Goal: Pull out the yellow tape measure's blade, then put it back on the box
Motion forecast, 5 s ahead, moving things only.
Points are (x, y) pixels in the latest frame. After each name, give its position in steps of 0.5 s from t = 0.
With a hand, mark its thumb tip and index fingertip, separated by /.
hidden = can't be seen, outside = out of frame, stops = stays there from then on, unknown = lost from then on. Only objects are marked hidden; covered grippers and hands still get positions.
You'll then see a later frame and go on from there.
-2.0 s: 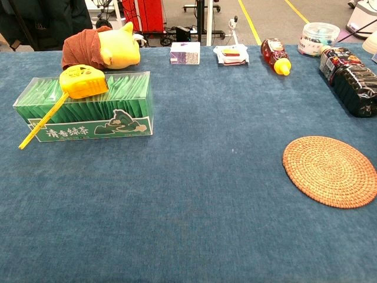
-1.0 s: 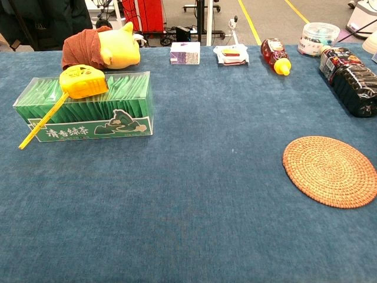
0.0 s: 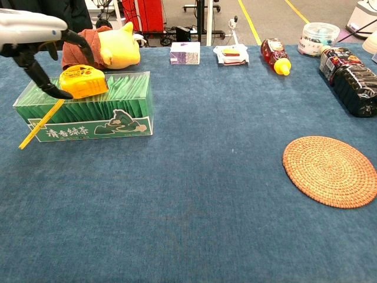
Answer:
yellow tape measure: (83, 82) (82, 81) (81, 79) (88, 74) (104, 64) (134, 56) (171, 58) (213, 65) (246, 71) (259, 73) (263, 77)
left robot hand: (72, 97)/(92, 62) (85, 91)/(100, 59) (78, 92)/(93, 64) (87, 89)/(100, 63) (102, 79)/(117, 52) (130, 72)/(150, 45) (167, 74)/(187, 47) (210, 80)/(227, 52) (243, 86)/(258, 58) (256, 88)/(269, 60) (261, 92)/(273, 63)
right robot hand: outside outside outside outside outside outside (359, 74)/(353, 19) (306, 84)/(317, 17) (287, 78)/(303, 15) (279, 78)/(296, 17) (272, 83)/(289, 23)

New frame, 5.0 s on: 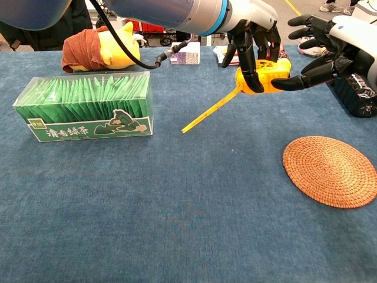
yellow tape measure: (263, 77) (260, 80) (251, 80) (243, 83) (242, 83) (241, 83) (240, 83) (241, 84) (242, 85) (240, 86) (238, 87)
left robot hand: (261, 92)/(273, 63) (259, 94)/(271, 67) (249, 94)/(260, 66) (241, 96)/(253, 69) (240, 96)/(252, 69) (240, 97)/(252, 69) (239, 96)/(251, 69) (239, 97)/(252, 70) (240, 99)/(253, 71) (239, 99)/(252, 72) (236, 100)/(249, 73)
right robot hand: (272, 83)/(289, 23) (267, 86)/(284, 29) (270, 87)/(287, 30) (274, 83)/(289, 32) (280, 73)/(283, 57) (283, 71)/(288, 64) (283, 70)/(291, 64) (284, 70)/(291, 65) (286, 71)/(291, 66) (287, 72)/(292, 68) (293, 70)/(296, 66)

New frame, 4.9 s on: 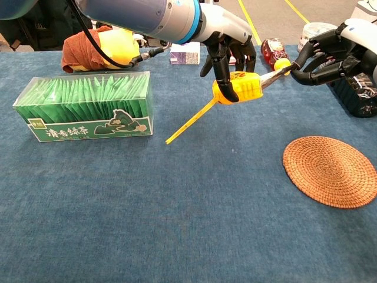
yellow tape measure: (238, 87) (236, 85) (225, 84) (203, 77) (178, 73) (154, 67) (136, 61) (127, 52) (146, 50) (174, 53) (181, 52)
left robot hand: (236, 101)/(250, 74) (234, 99)/(247, 72) (223, 97)/(237, 70) (200, 92)/(217, 65) (174, 86)/(193, 60) (150, 81)/(170, 56) (133, 74)/(153, 50) (124, 64)/(145, 40) (142, 64)/(163, 39) (171, 67)/(190, 41) (178, 65)/(196, 40)
right robot hand: (292, 71)/(295, 67) (296, 69)/(300, 65) (308, 66)/(313, 62) (324, 64)/(330, 59) (343, 60)/(350, 54) (361, 52)/(368, 45) (372, 48)/(376, 40) (375, 47)/(376, 39) (353, 46)/(360, 38) (323, 48)/(330, 41) (333, 31)/(336, 10)

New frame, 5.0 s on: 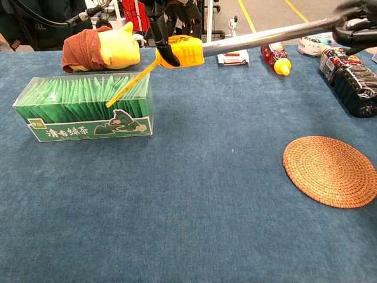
yellow tape measure: (181, 52) (180, 48) (169, 46) (99, 55) (70, 67) (71, 73) (75, 76) stops
left robot hand: (178, 65)/(196, 40) (177, 61)/(195, 35) (166, 60)/(185, 33) (96, 68)/(117, 43) (65, 80)/(87, 57) (67, 87)/(88, 63) (73, 82)/(94, 63) (72, 55)/(90, 34) outside outside outside
right robot hand: (333, 31)/(336, 10) (328, 38)/(348, 5) (323, 51)/(343, 11) (323, 60)/(342, 19) (319, 64)/(338, 24) (322, 61)/(342, 19) (326, 58)/(345, 17) (328, 55)/(348, 13) (357, 60)/(368, 20) outside outside

